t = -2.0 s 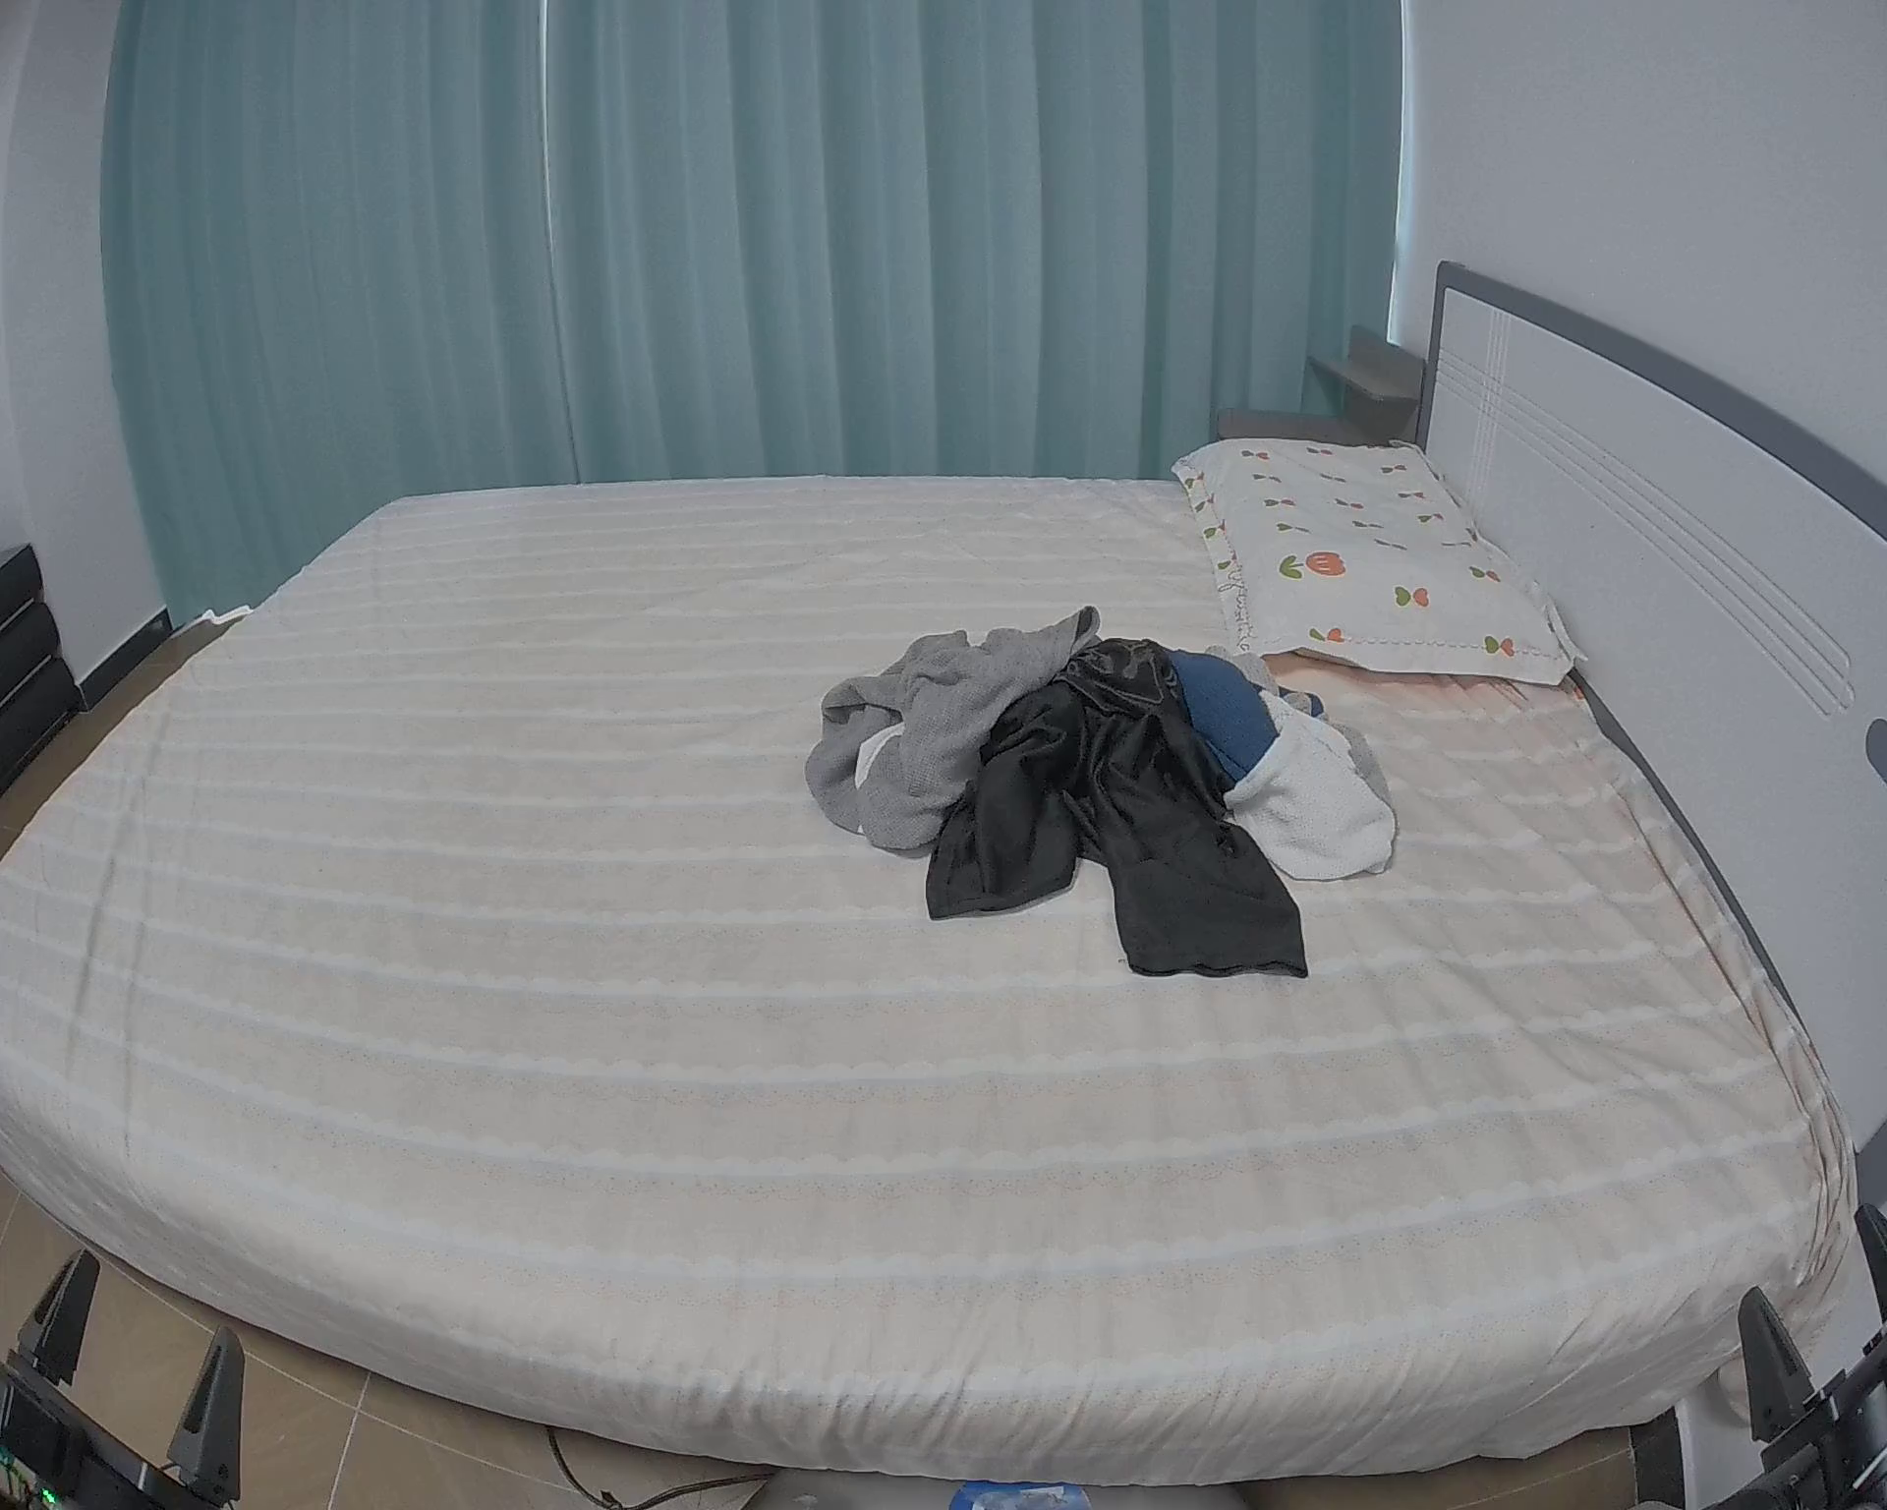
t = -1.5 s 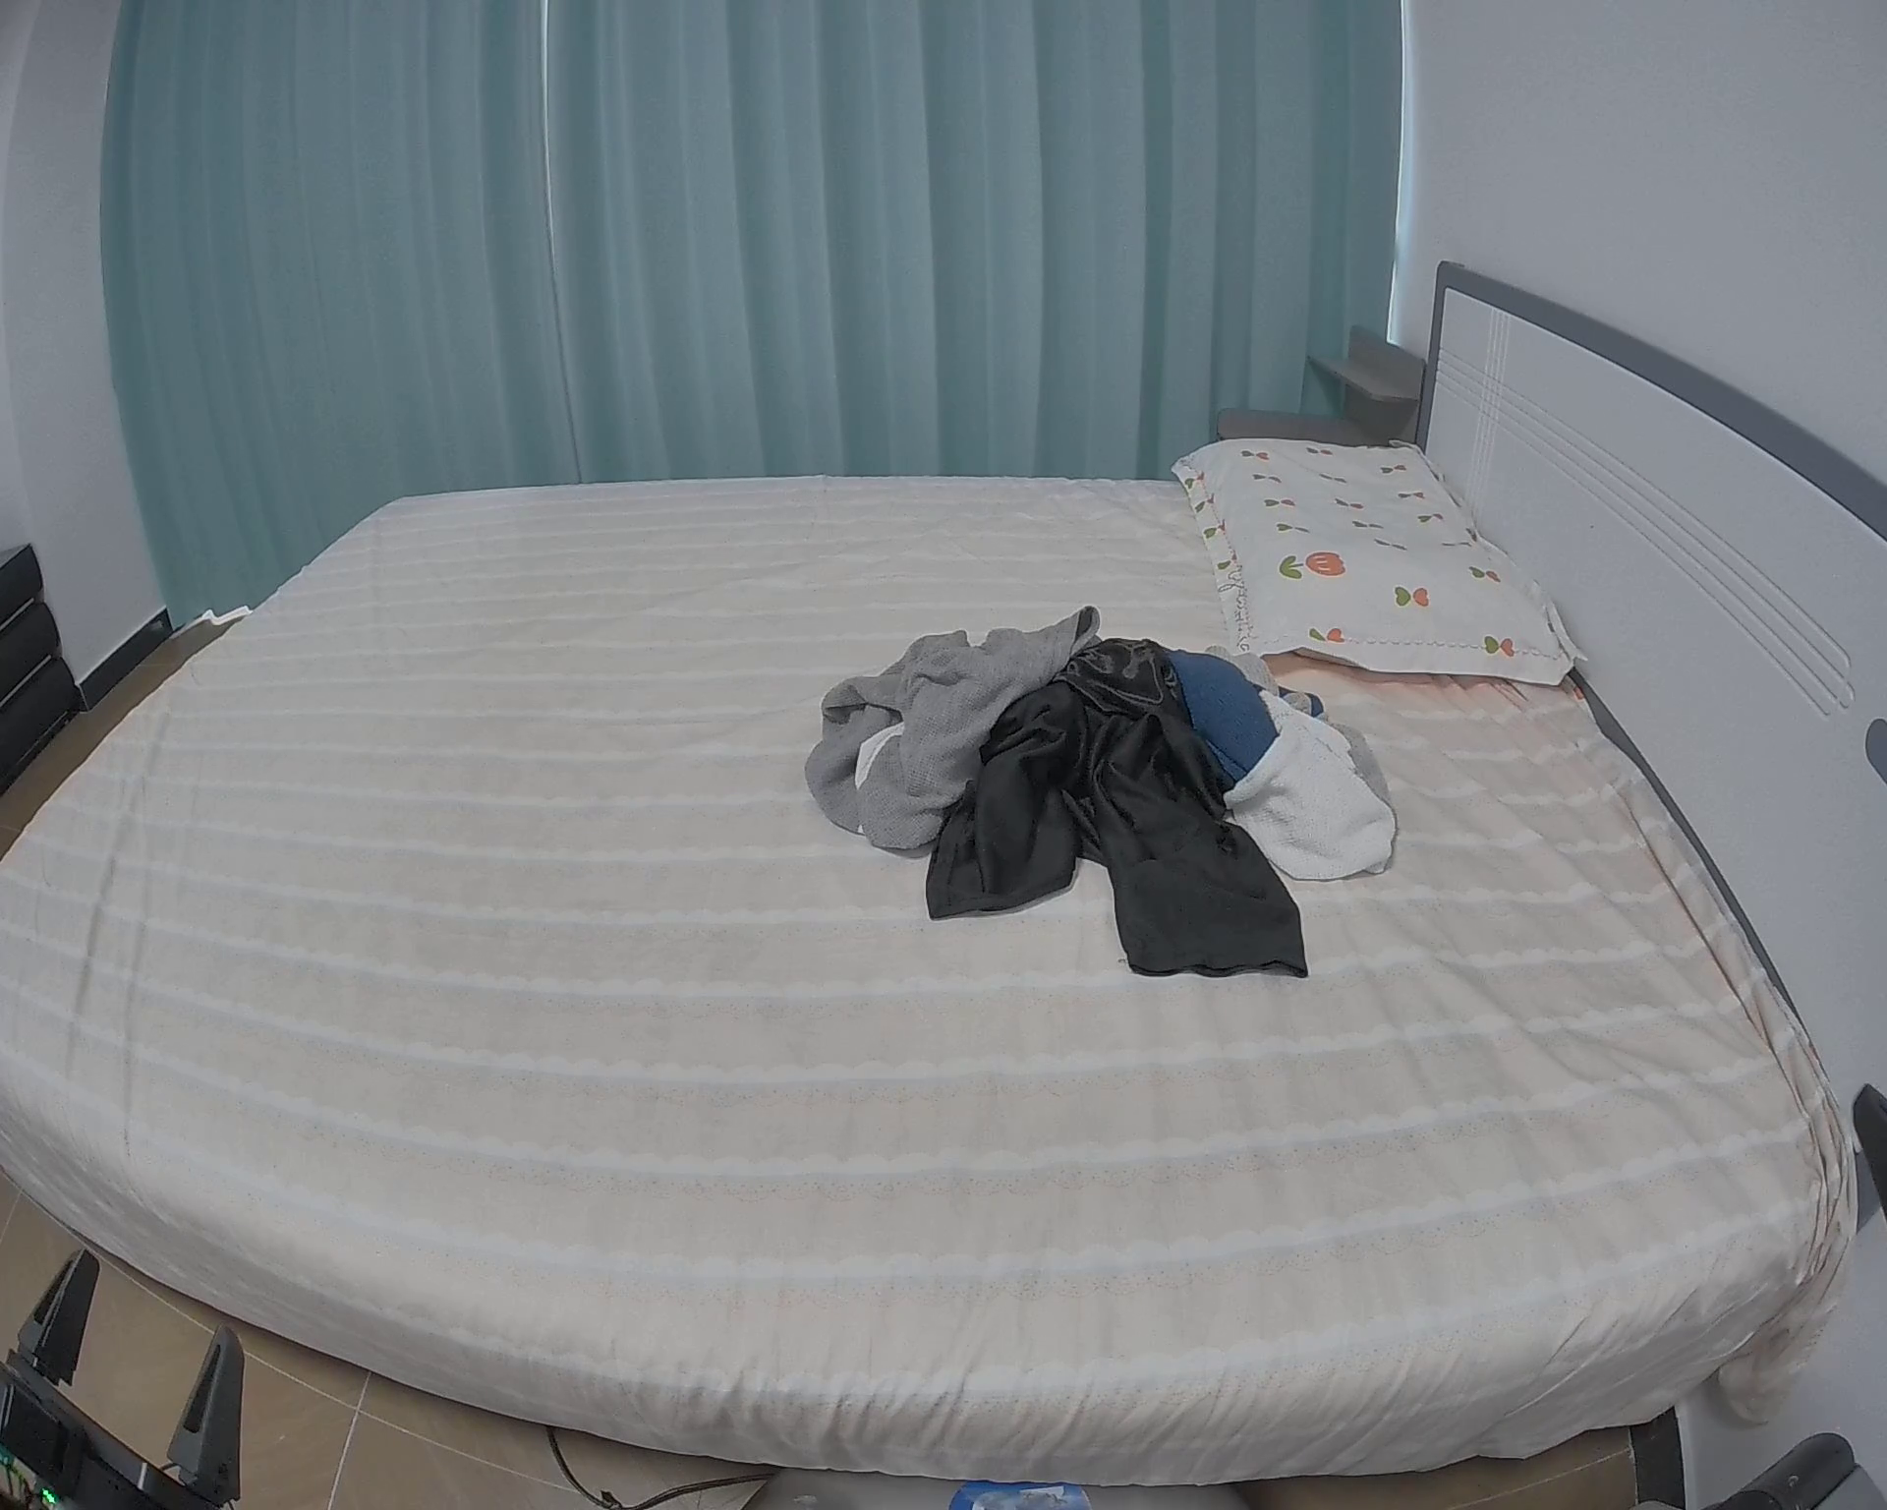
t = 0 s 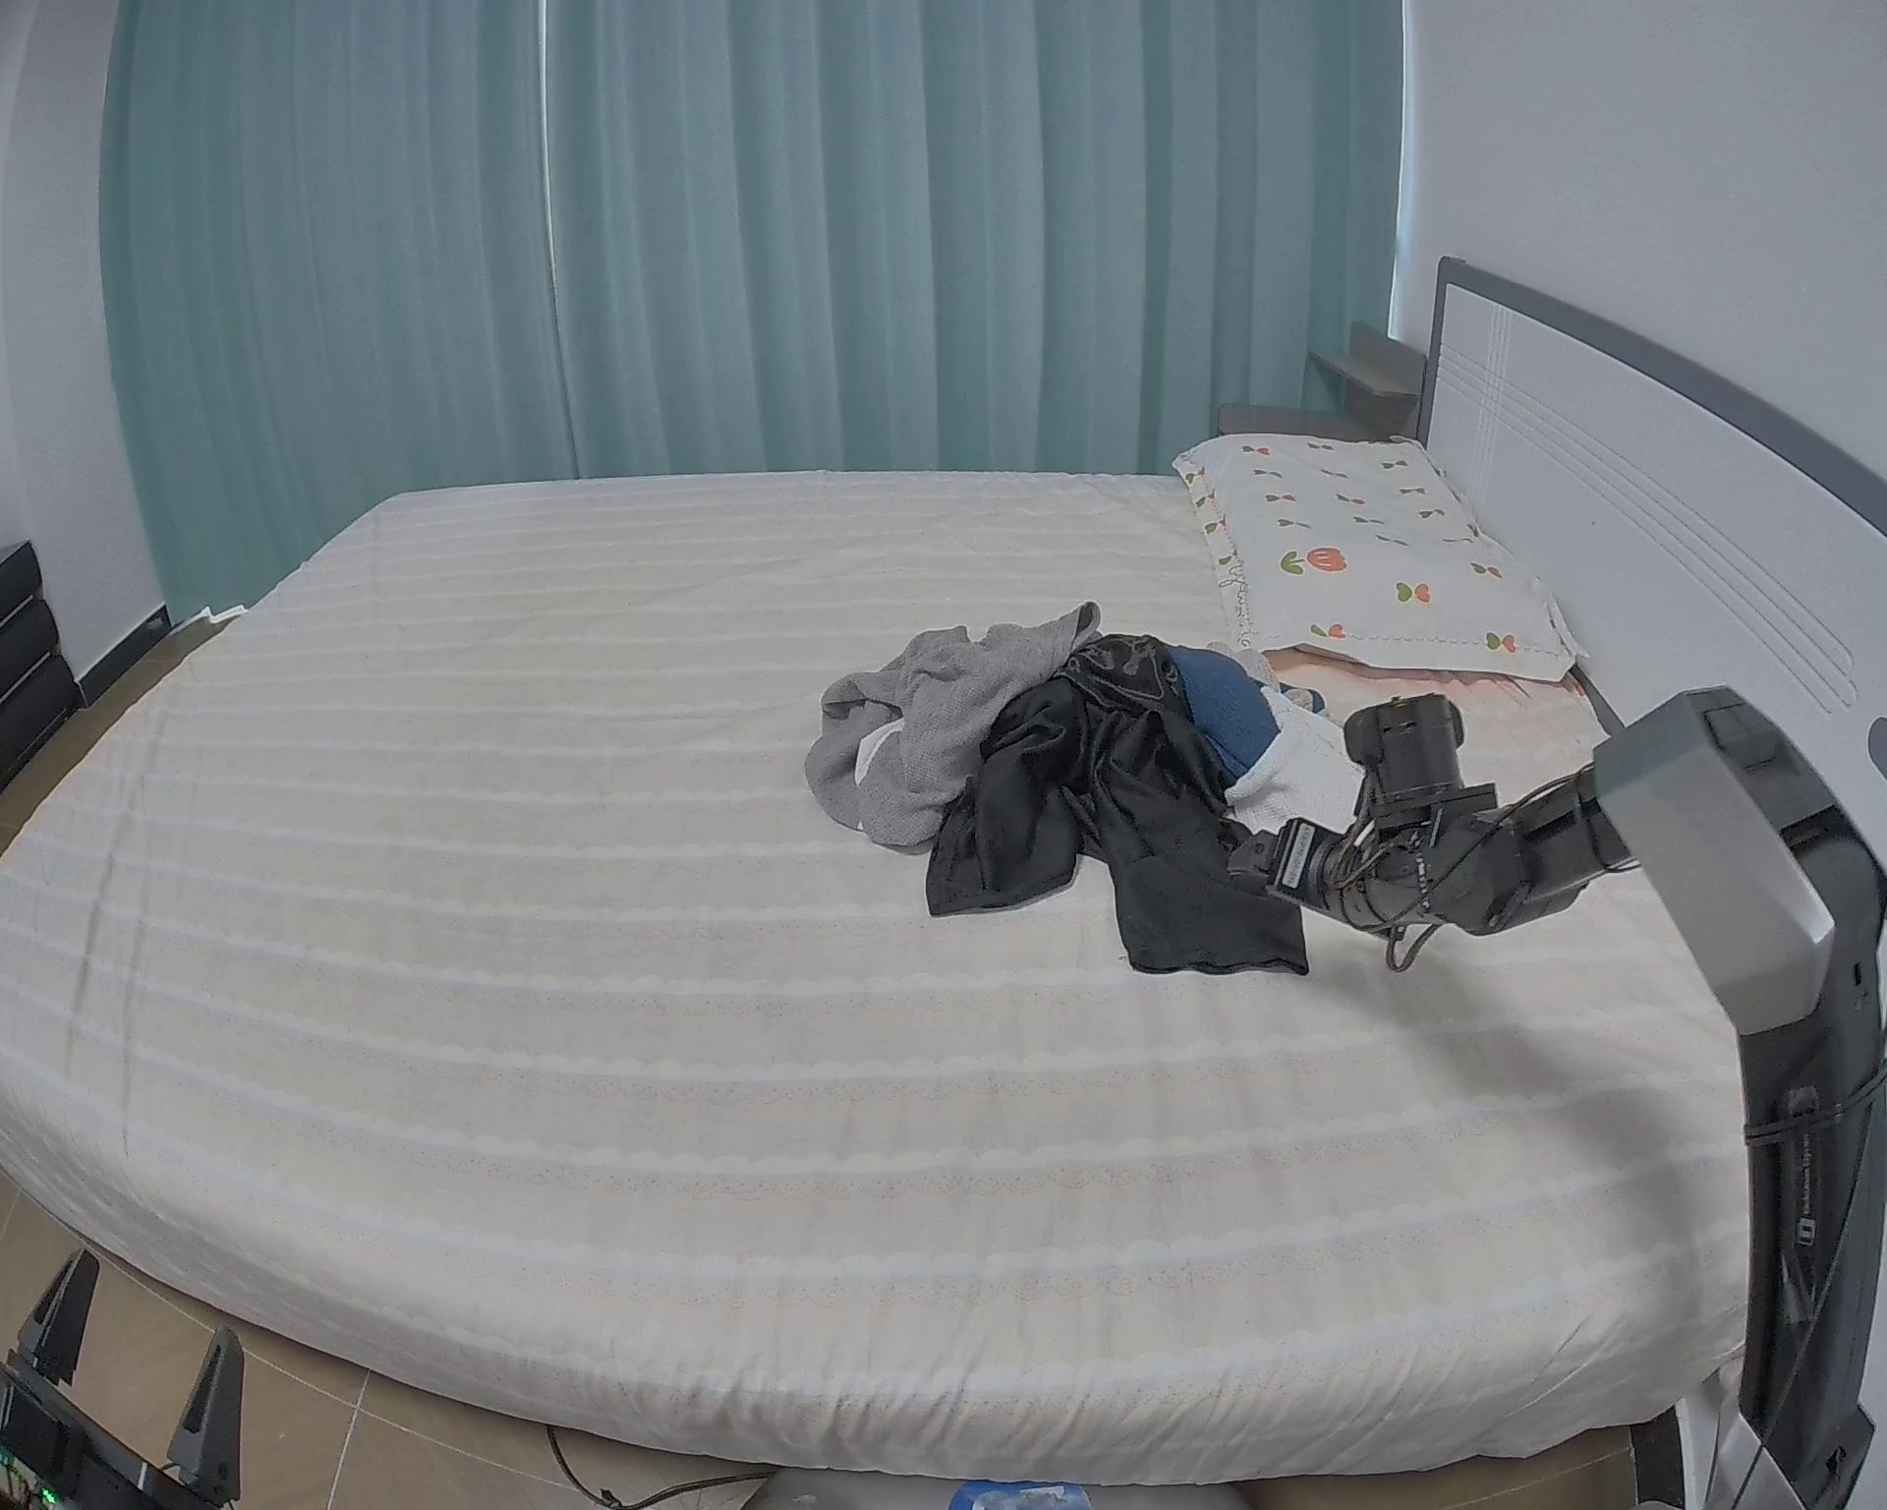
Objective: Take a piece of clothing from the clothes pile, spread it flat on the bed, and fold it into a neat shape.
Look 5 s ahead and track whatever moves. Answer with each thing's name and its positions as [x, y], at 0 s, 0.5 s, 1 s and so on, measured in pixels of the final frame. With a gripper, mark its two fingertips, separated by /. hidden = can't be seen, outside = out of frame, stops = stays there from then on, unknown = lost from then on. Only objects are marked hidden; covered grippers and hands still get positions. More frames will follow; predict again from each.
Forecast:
black T-shirt: [1103, 826] [1103, 826] [1103, 826] [1102, 827] [1101, 829] [1106, 832] [1106, 831] [1107, 828] [1109, 826] [1143, 855] [1228, 871]
robot's left gripper: [95, 1258]/[229, 1333] [95, 1258]/[229, 1333] [95, 1258]/[229, 1333] [95, 1258]/[229, 1333] [95, 1258]/[229, 1333] [95, 1258]/[229, 1333] [95, 1258]/[229, 1333] [95, 1258]/[229, 1333] [95, 1258]/[229, 1333] [95, 1257]/[230, 1334] [30, 1163]/[141, 1236]
robot's right gripper: [1233, 862]/[1335, 907] [1196, 899]/[1296, 944] [1198, 892]/[1294, 932] [1216, 923]/[1222, 925] [1239, 955]/[1245, 959] [1225, 898]/[1288, 940] [1202, 888]/[1295, 935] [1221, 919]/[1230, 924] [1227, 908]/[1232, 913] [1289, 786]/[1294, 792] [1379, 591]/[1382, 600]

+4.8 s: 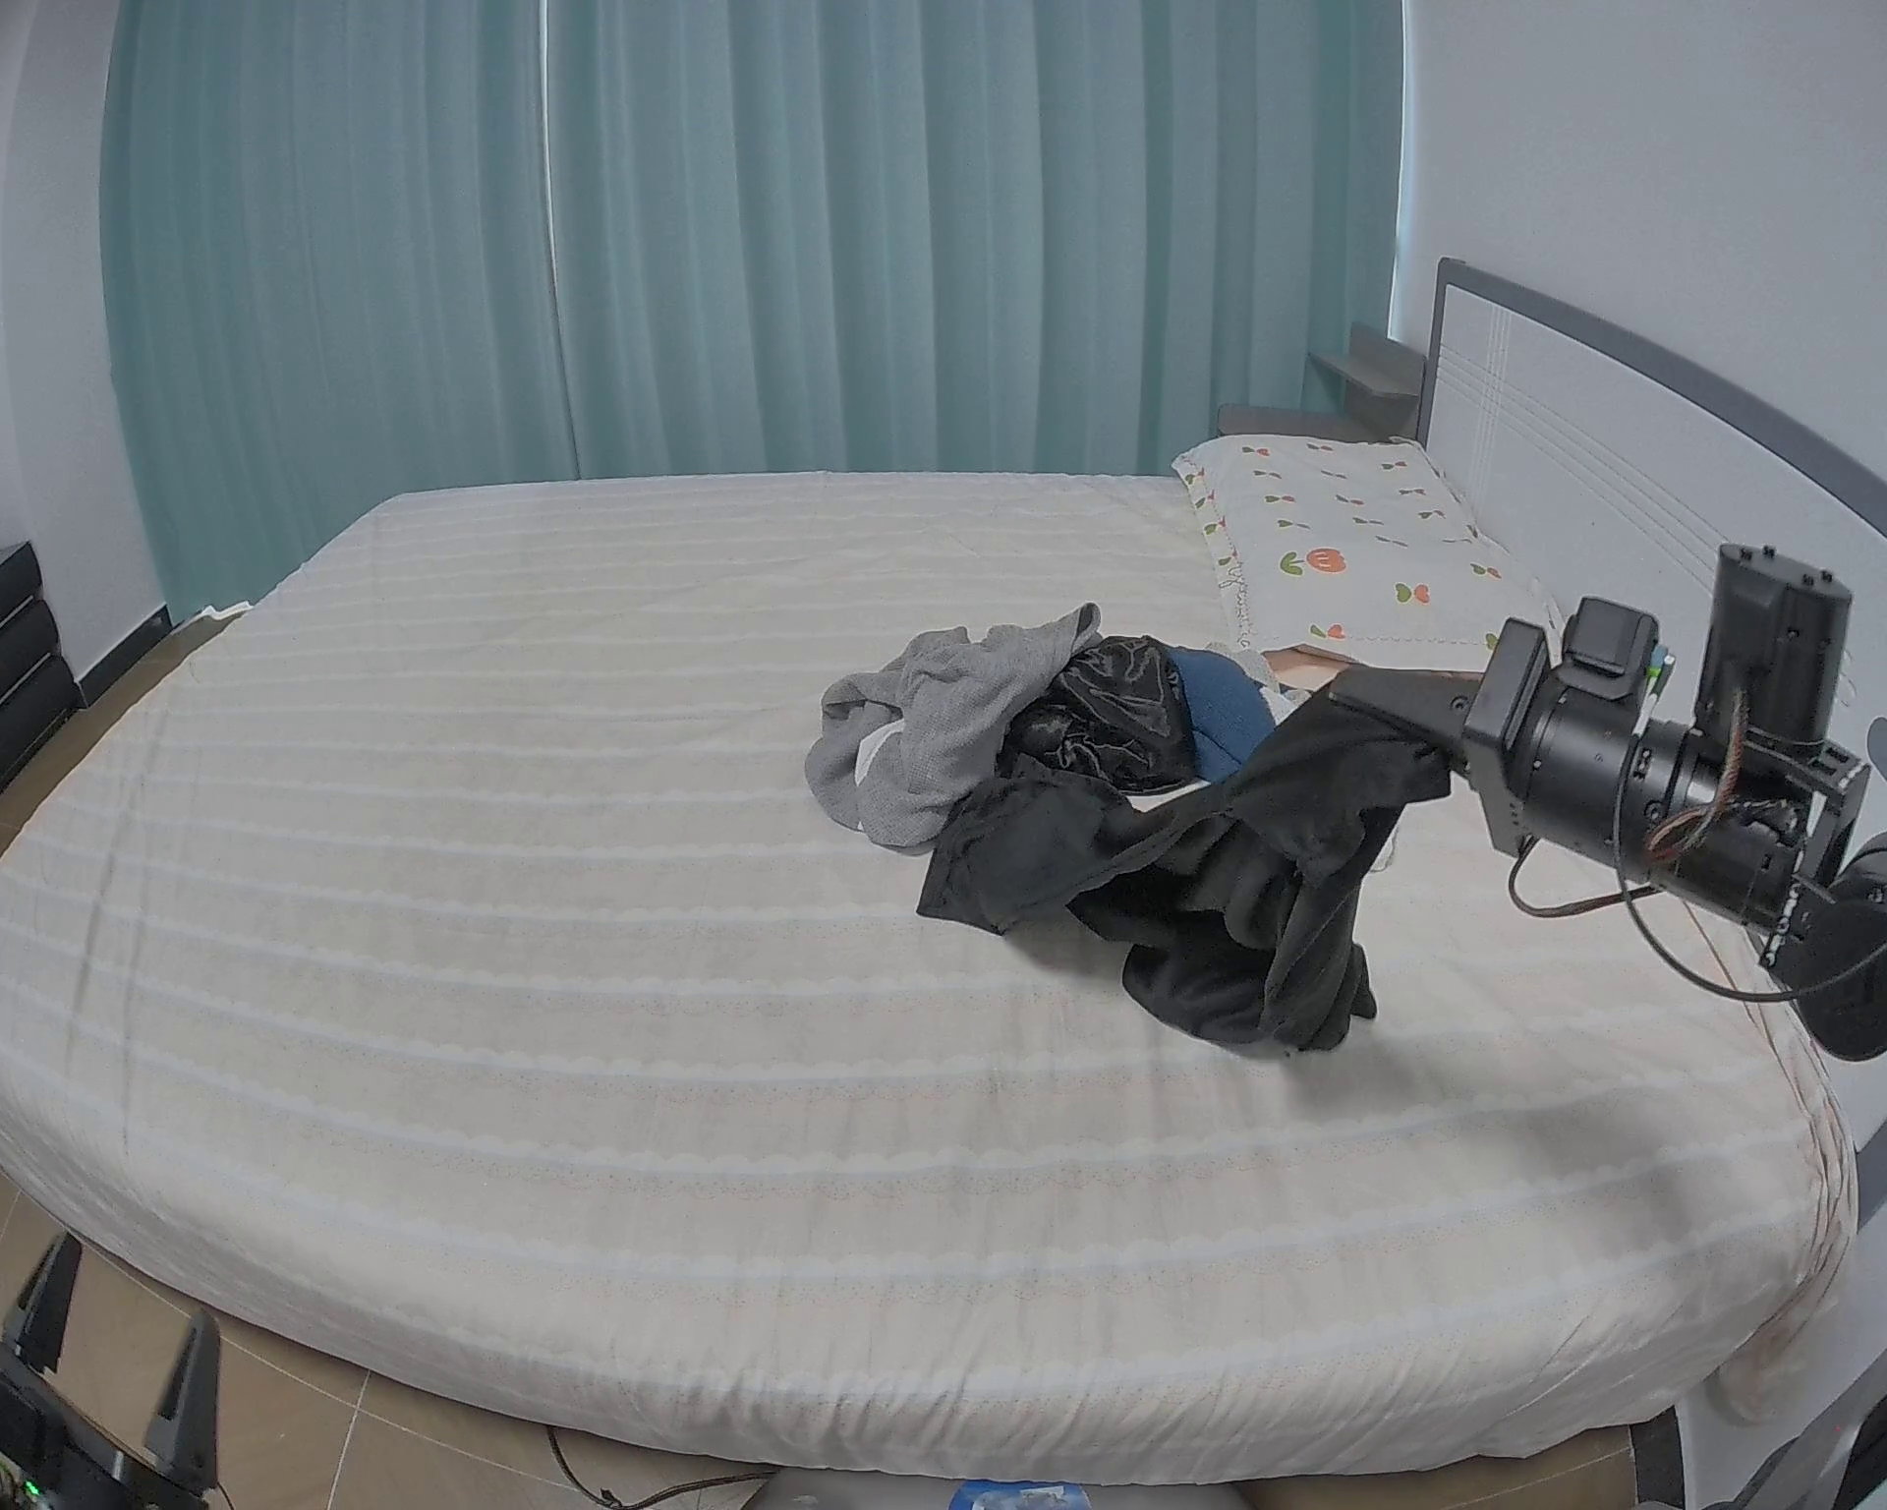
black T-shirt: [1221, 873] [1238, 867] [1230, 870] [1236, 853] [1243, 837] [1250, 820] [1262, 811] [1230, 878] [1161, 858] [1067, 882] [1024, 945]
robot's left gripper: [65, 1228]/[188, 1301] [119, 1103]/[241, 1171] [385, 1061]/[525, 1106] [698, 1024]/[851, 1042] [877, 1005]/[1024, 1021] [913, 968]/[1050, 972] [963, 948]/[980, 945] [887, 931]/[896, 929] [747, 794]/[756, 788] [629, 667]/[638, 660] [736, 915]/[744, 909]
robot's right gripper: [1356, 649]/[1360, 657] [1393, 548]/[1396, 557] [1366, 552]/[1370, 562] [1351, 557]/[1354, 567] [1367, 509]/[1370, 520] [1397, 475]/[1399, 486] [1420, 463]/[1422, 475] [1394, 538]/[1398, 548] [1298, 533]/[1303, 542] [1317, 456]/[1321, 466] [1246, 815]/[1251, 822]

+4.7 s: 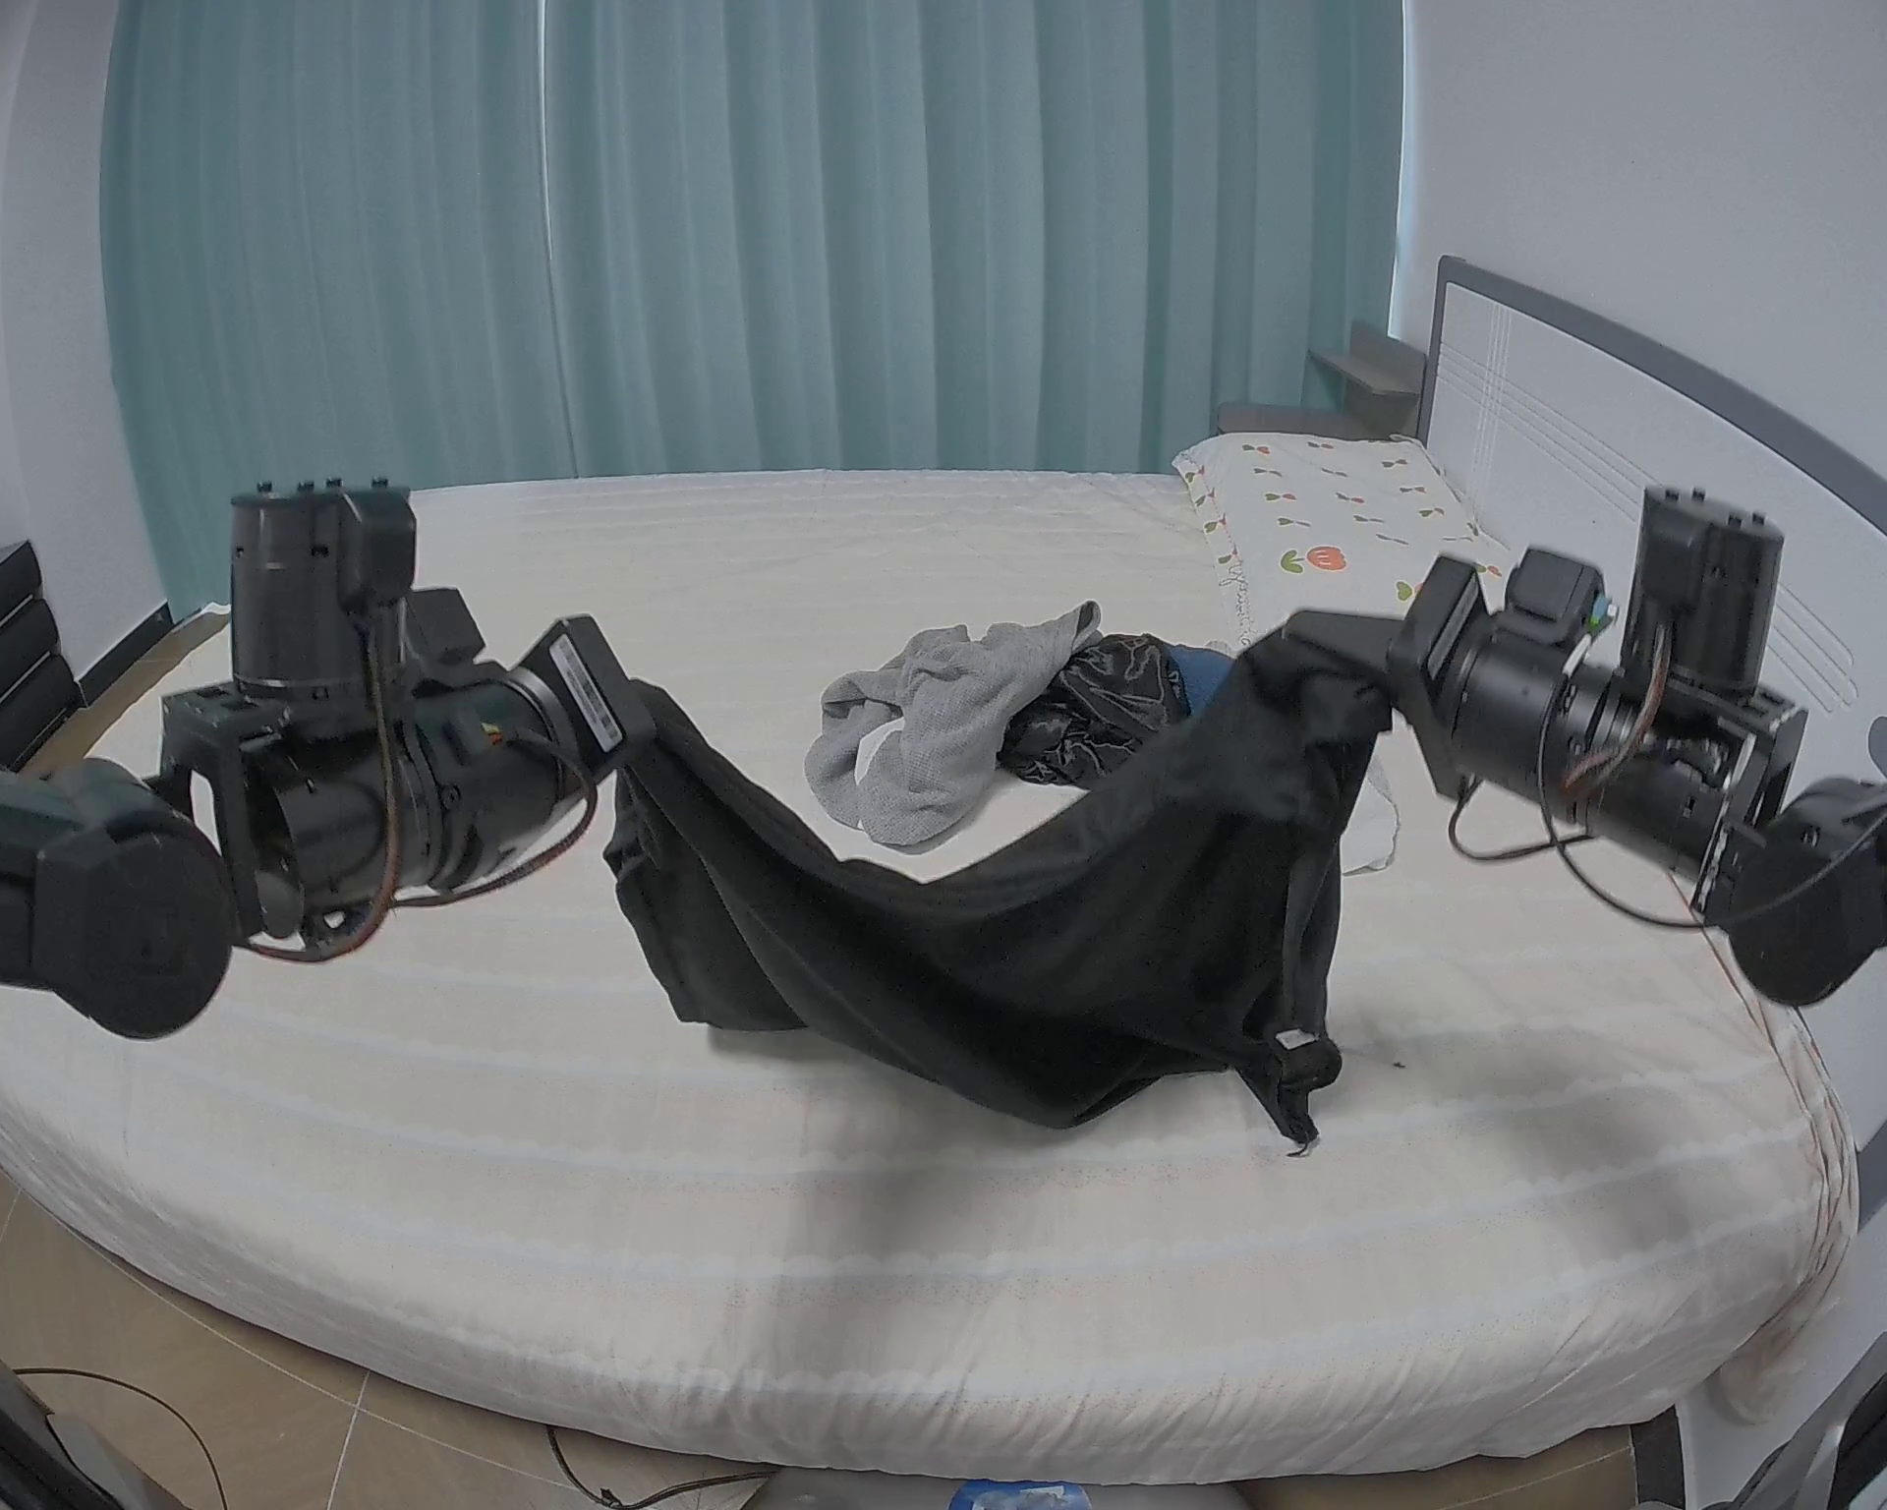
black T-shirt: [1029, 920] [1020, 962] [1012, 1004] [1014, 1014] [1026, 1007] [1060, 996] [1103, 1001] [1115, 1006] [1119, 1010] [1117, 1014] [1113, 1029]
robot's left gripper: [669, 746]/[678, 739] [757, 960]/[766, 954] [750, 1015]/[759, 1010] [742, 984]/[751, 978] [730, 961]/[738, 955] [719, 942]/[728, 935] [701, 920]/[709, 913] [696, 920]/[704, 913] [694, 930]/[702, 924] [690, 943]/[698, 936] [667, 982]/[675, 975]
robot's right gripper: [1295, 654]/[1300, 662] [1242, 857]/[1247, 864] [1245, 883]/[1250, 889] [1244, 894]/[1250, 901] [1258, 874]/[1263, 881] [1262, 836]/[1268, 843] [1264, 810]/[1269, 817] [1266, 798]/[1271, 806] [1267, 786]/[1272, 794] [1251, 772]/[1256, 780] [1294, 806]/[1299, 814]

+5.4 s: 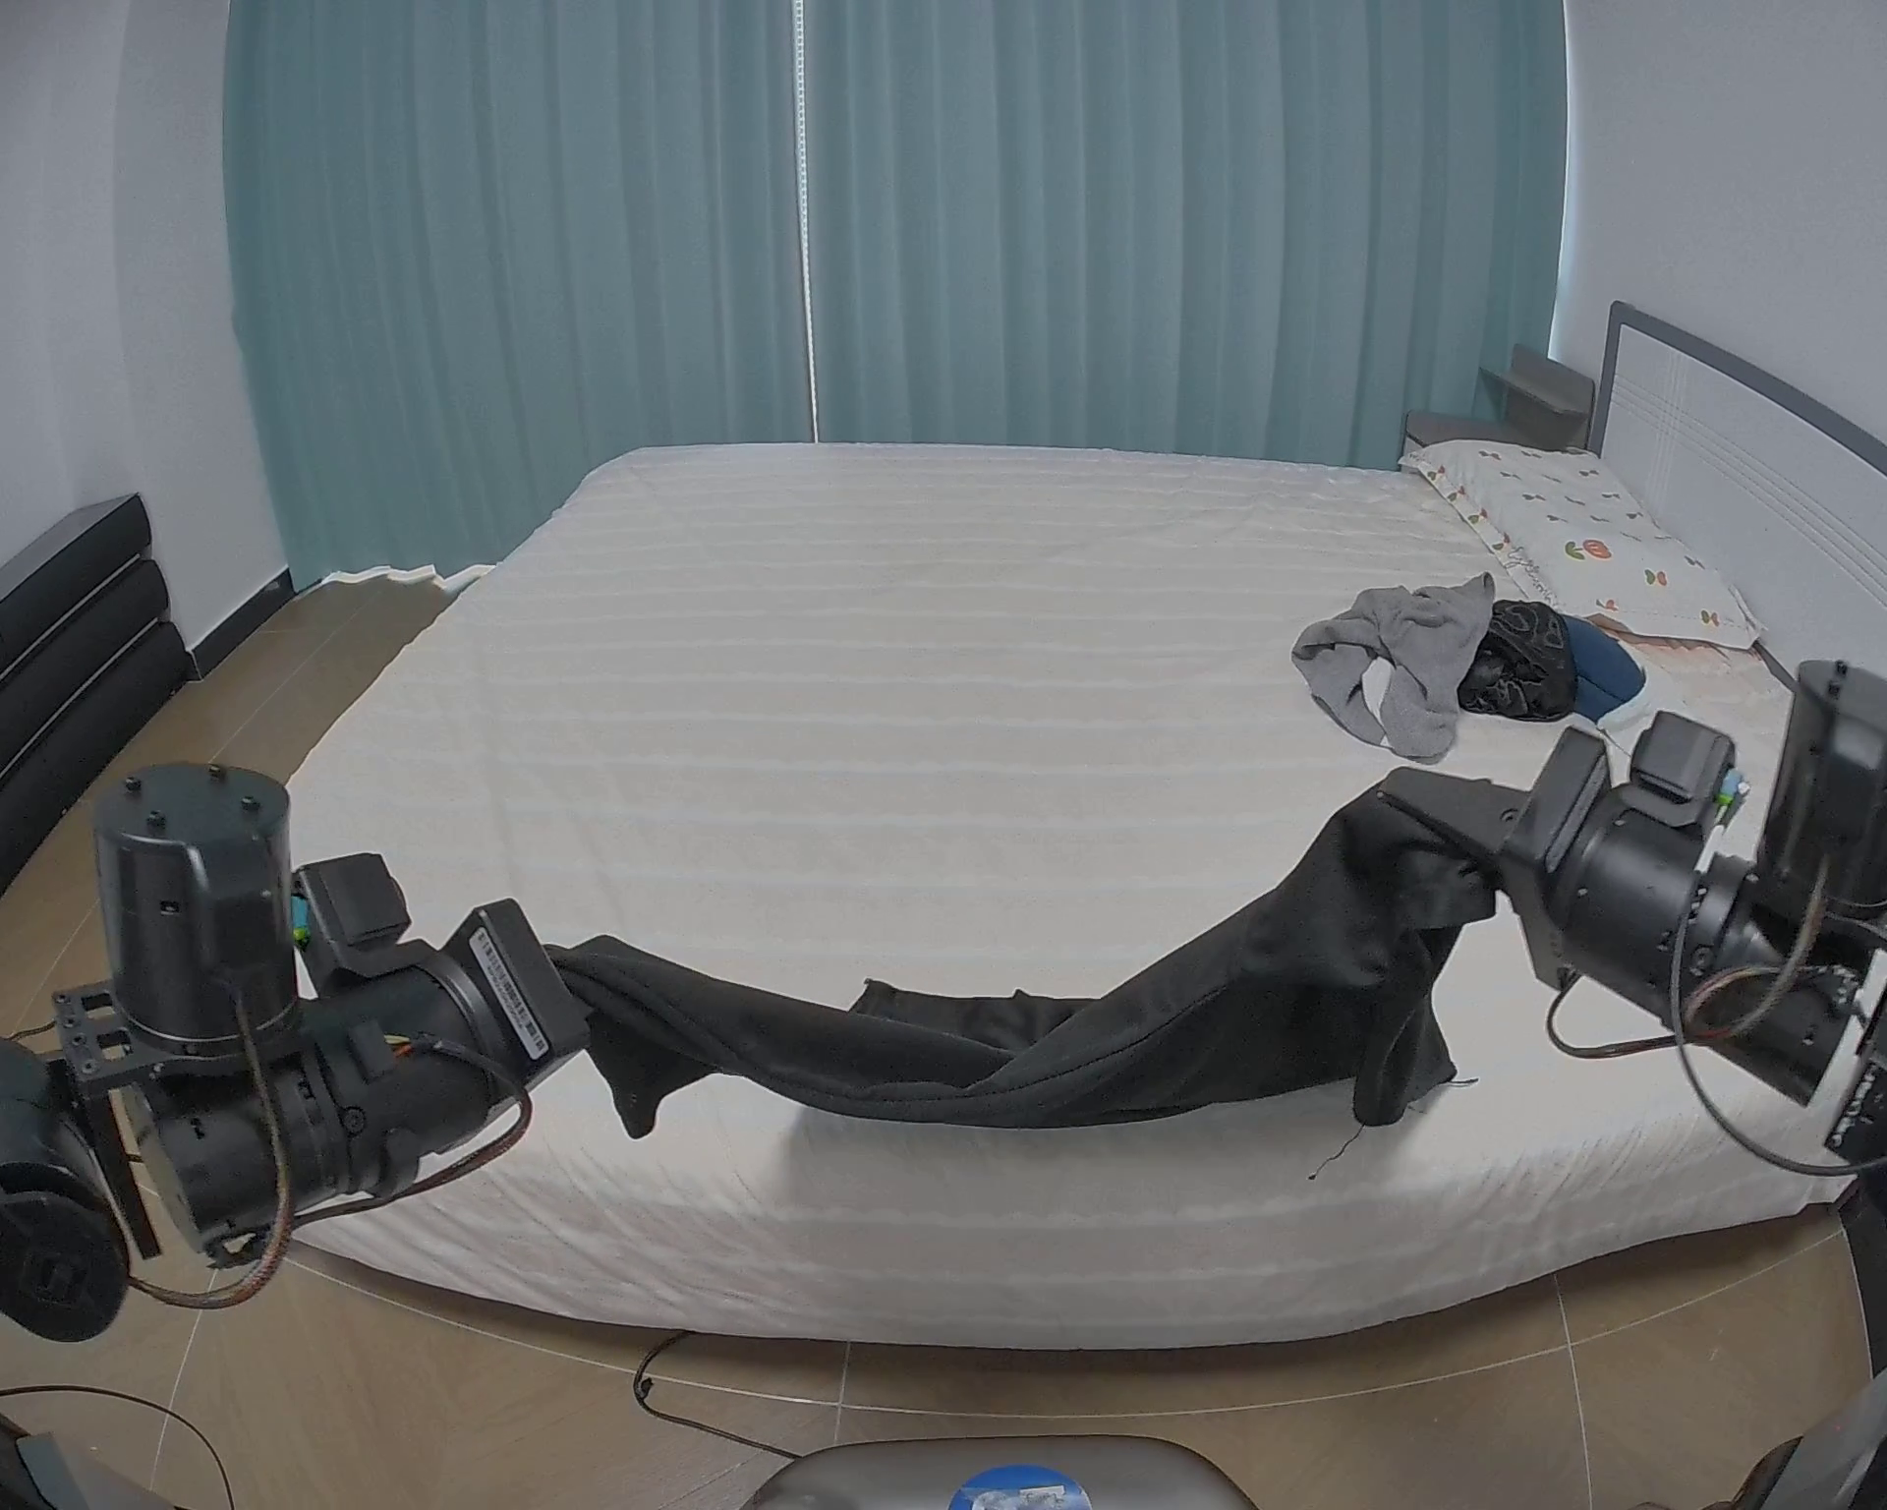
black T-shirt: [1097, 1003] [1061, 811] [1091, 835] [1108, 881] [1103, 1009] [1093, 1097] [1081, 1114] stops
robot's left gripper: [621, 972]/[629, 965] [519, 640]/[527, 627] [620, 554]/[629, 543] [680, 644]/[688, 636] [769, 773]/[777, 766] [799, 843]/[821, 823] [718, 886]/[799, 798] [677, 940]/[760, 857] [681, 981]/[766, 892] [662, 1030]/[741, 926] [658, 1049]/[723, 933]
robot's right gripper: [1426, 746]/[1429, 756] [1694, 234]/[1695, 249] [1501, 212]/[1506, 225] [1383, 310]/[1388, 320] [1296, 512]/[1302, 520] [1260, 641]/[1278, 661] [1269, 699]/[1345, 779] [1277, 704]/[1357, 774] [1290, 660]/[1347, 750] [1276, 730]/[1338, 819] [1305, 630]/[1340, 735]

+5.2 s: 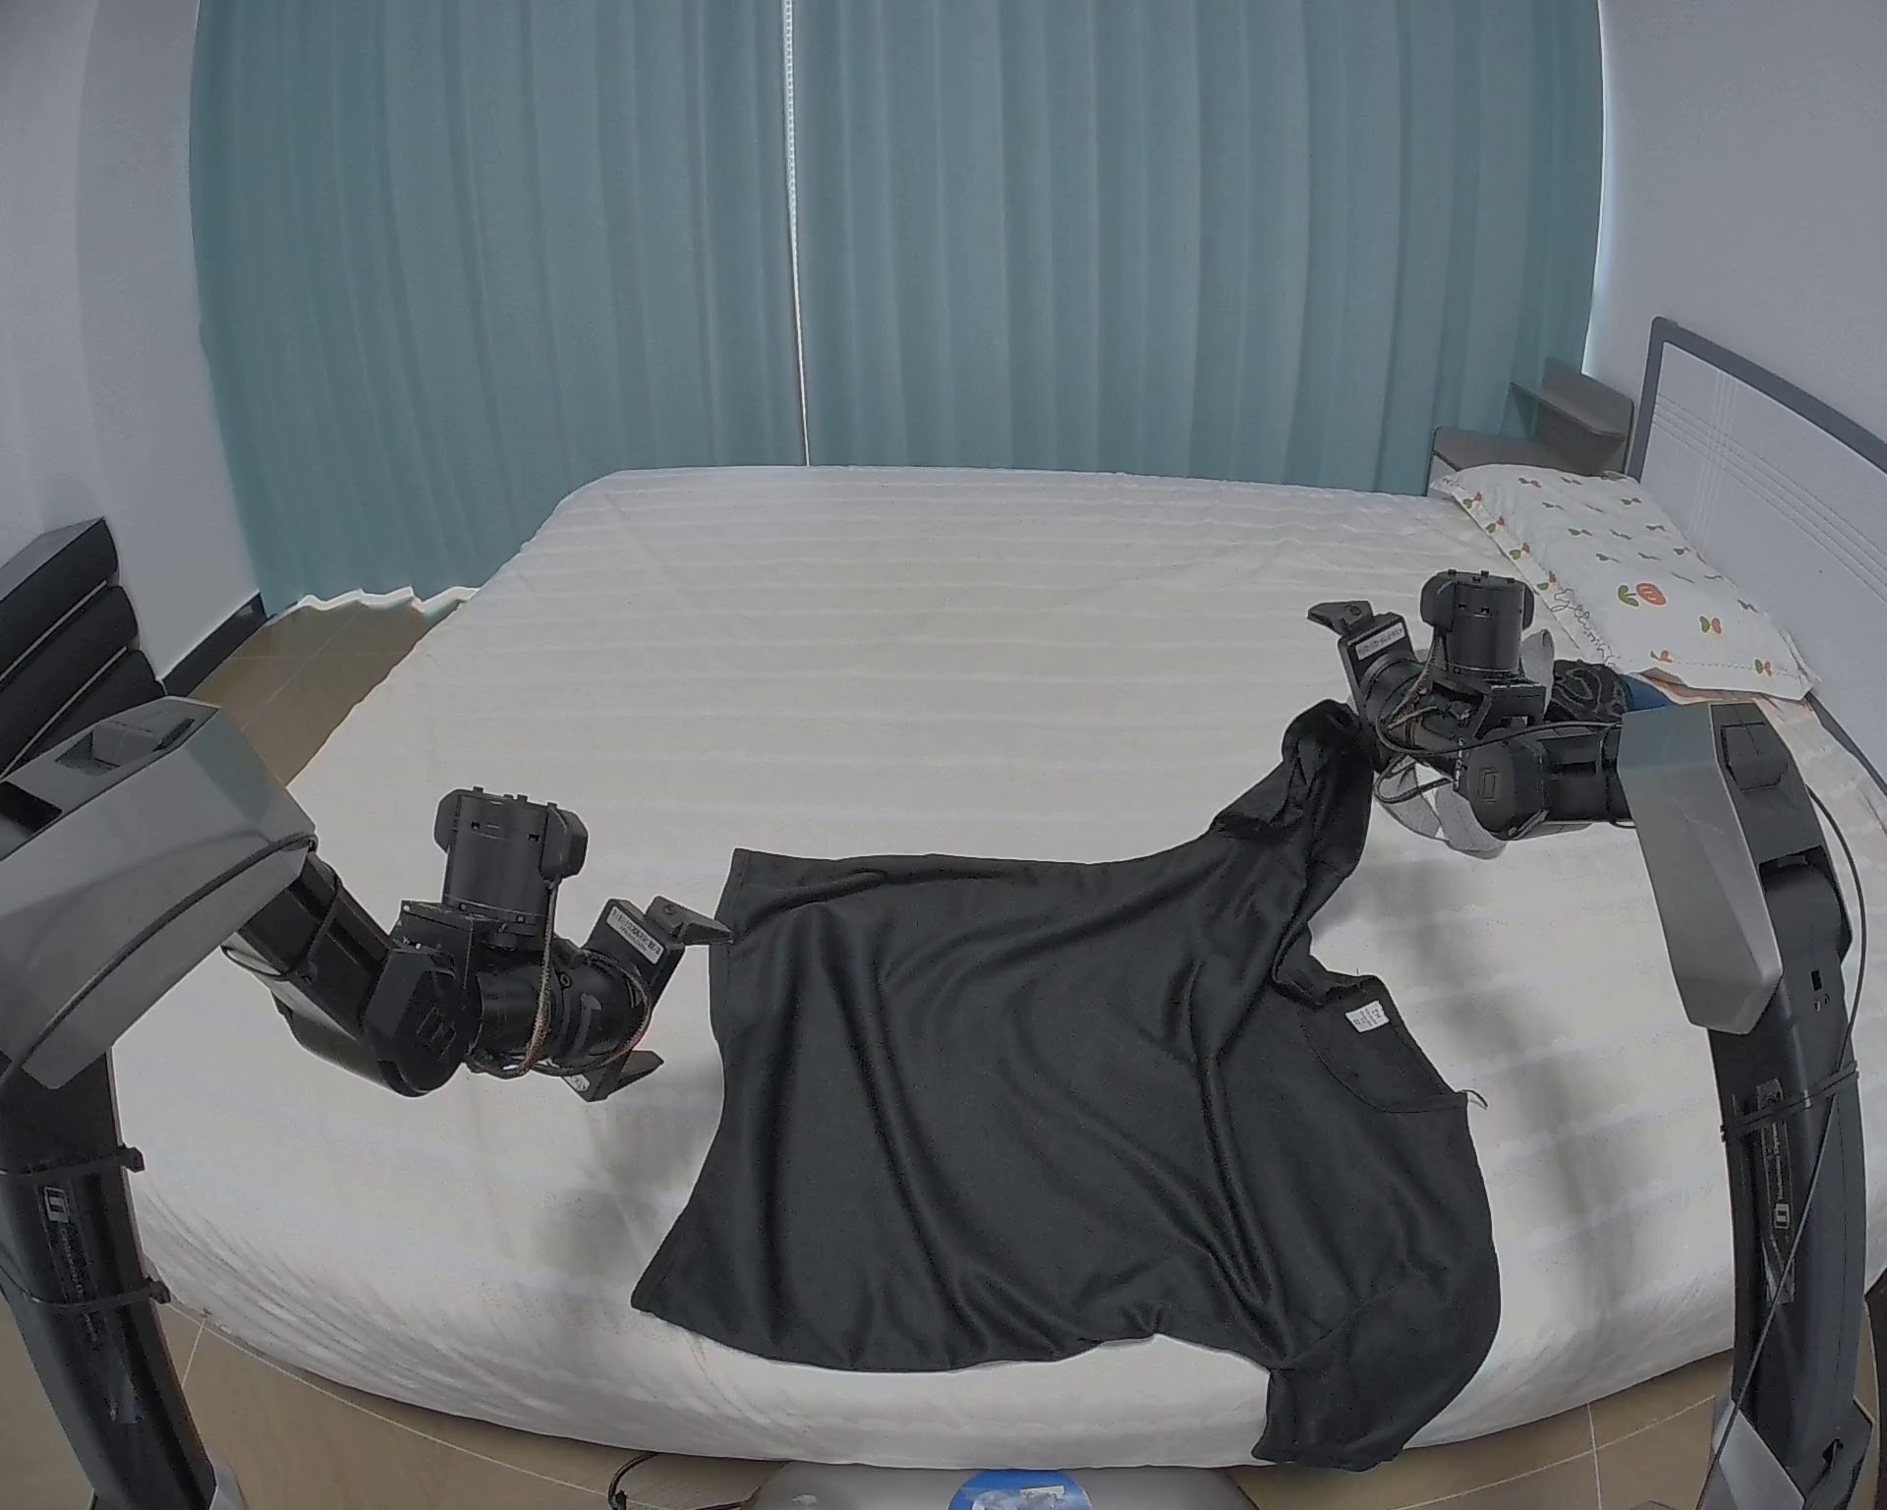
black T-shirt: [1076, 1103] [1076, 1113] [1076, 1115] [1073, 1100] [1076, 1032] [1034, 1028] [979, 1029] [981, 1017] [980, 1004] stops
robot's left gripper: [656, 1057]/[721, 940] [652, 1070]/[718, 954] [641, 1087]/[710, 970] [632, 1126]/[705, 1008] [644, 1152]/[717, 1033] [652, 1158]/[726, 1039] [613, 1185]/[689, 1073] [572, 1196]/[651, 1092] [558, 1157]/[642, 1067] [567, 1122]/[572, 1116] [541, 1154]/[548, 1149]
robot's right gripper: [1325, 619]/[1358, 725] [1300, 804]/[1362, 898] [1309, 846]/[1383, 936] [1335, 950]/[1416, 1022] [1370, 980]/[1438, 1052] [1369, 999]/[1436, 1072] [1359, 1025]/[1429, 1095] [1348, 1046]/[1421, 1114] [1334, 1057]/[1408, 1122] [1317, 1099]/[1398, 1150] [1289, 1108]/[1371, 1149]

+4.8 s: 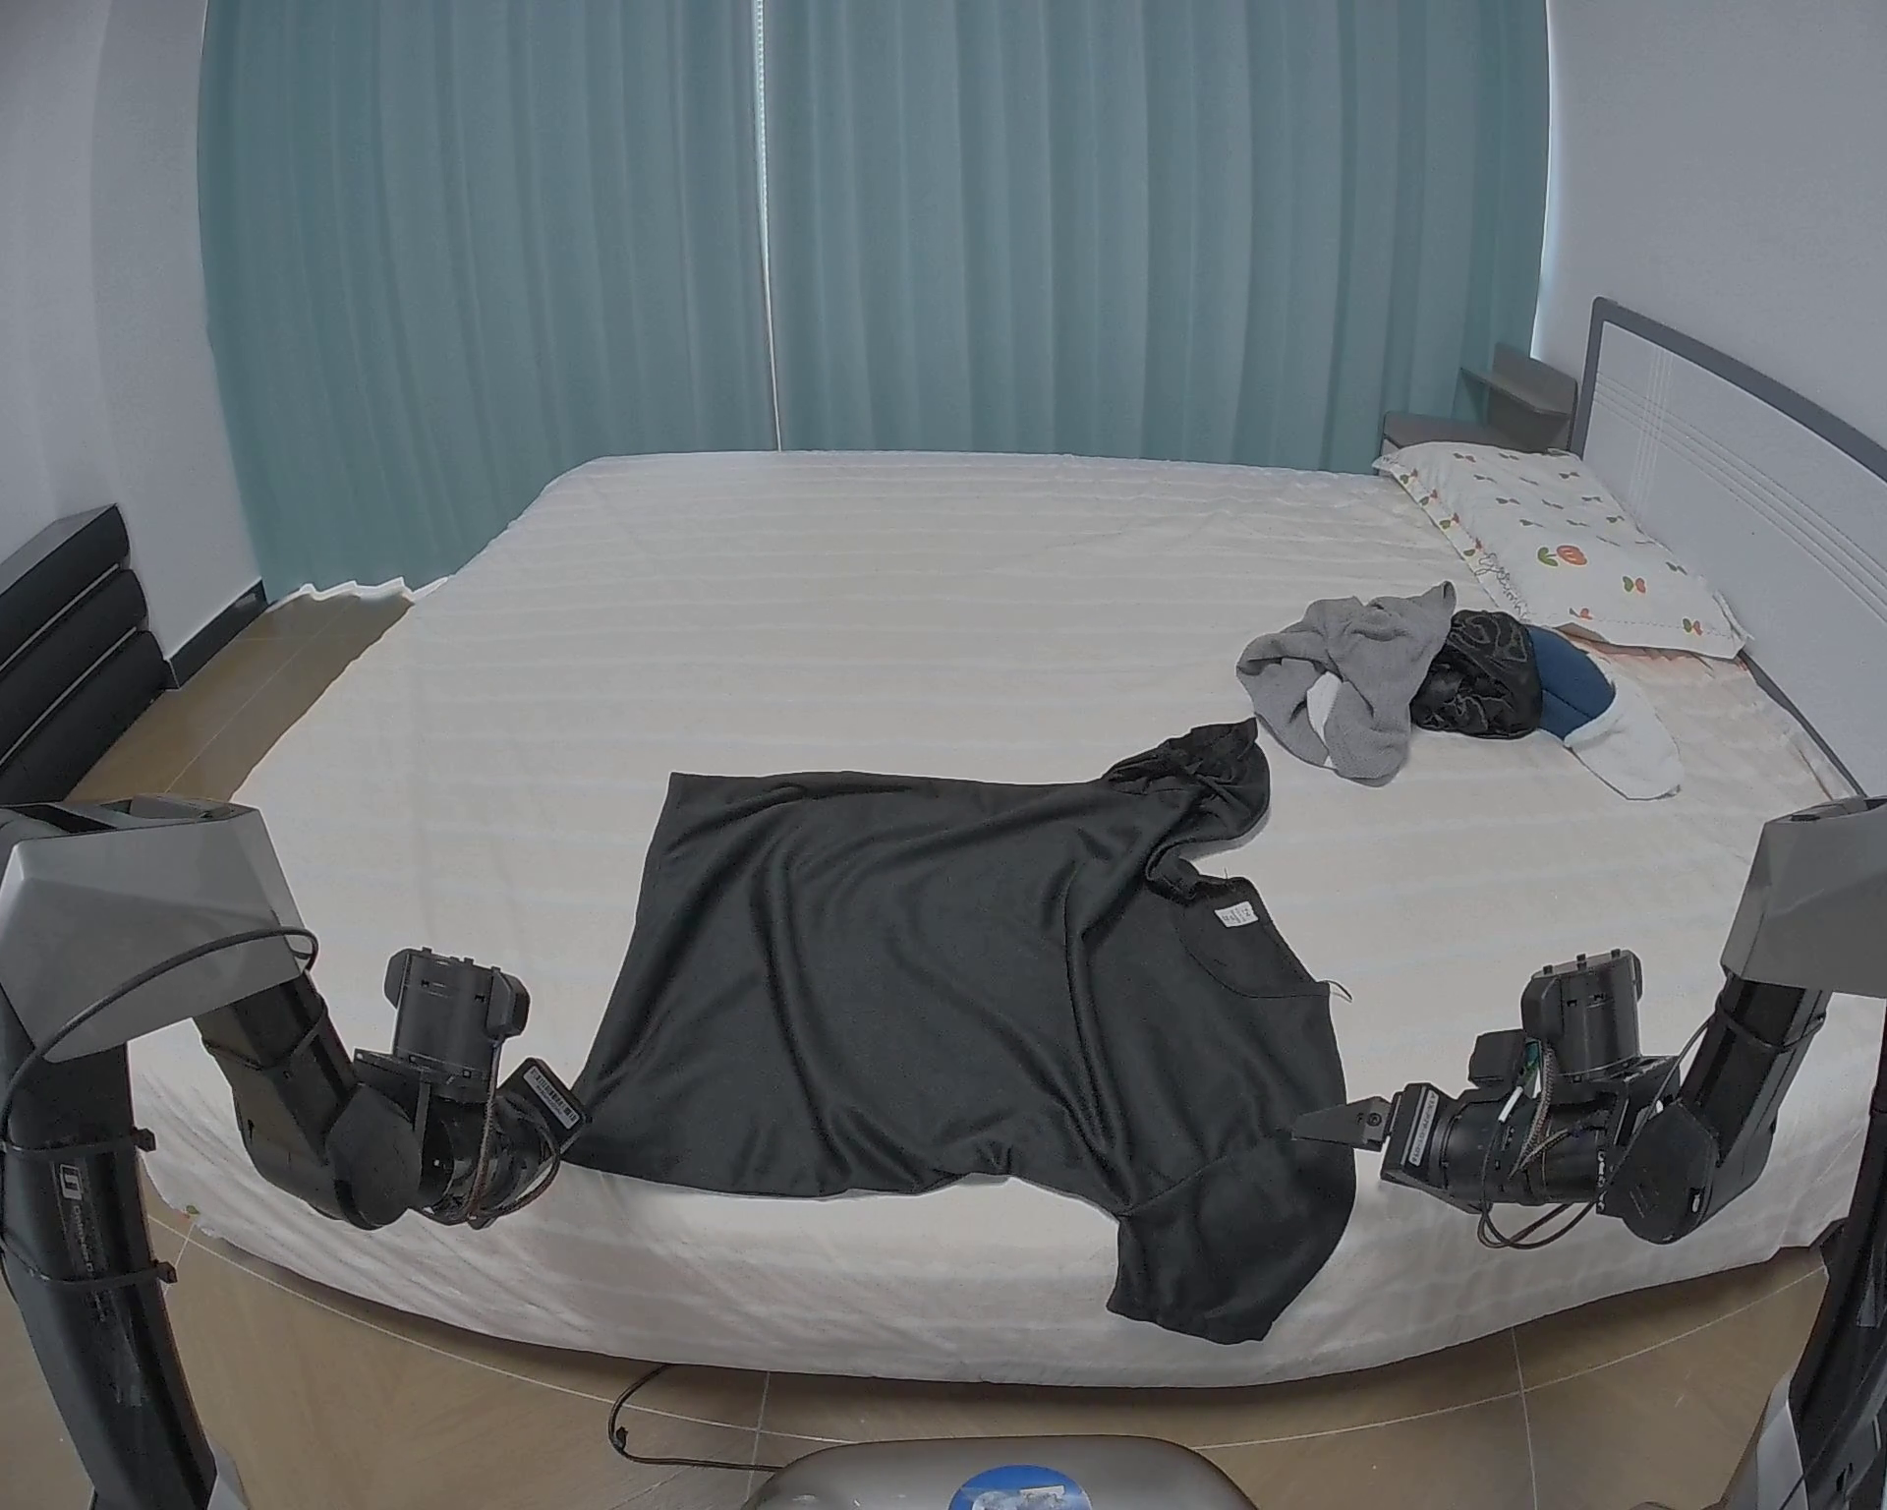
black T-shirt: [973, 1003] [970, 1006] [977, 1012] [983, 1019] [986, 1028] [992, 1035] [1014, 1037] [1036, 1038] [1037, 1060] [1031, 1087] [1026, 1115]
robot's left gripper: [550, 1144]/[555, 1139] [539, 1154]/[545, 1149] [538, 1155]/[544, 1149] [530, 1167]/[536, 1162] [526, 1203]/[533, 1199] [485, 1202]/[584, 1130] [477, 1170]/[568, 1088] [473, 1166]/[564, 1083] [479, 1154]/[567, 1066] [487, 1144]/[570, 1051] [492, 1141]/[575, 1046]
robot's right gripper: [1299, 1110]/[1382, 1154] [1284, 1112]/[1367, 1153] [1329, 1144]/[1333, 1146] [1390, 1201]/[1395, 1201] [1396, 1231]/[1401, 1231] [1349, 1153]/[1439, 1180] [1343, 1014]/[1417, 1078] [1336, 1007]/[1407, 1076] stops

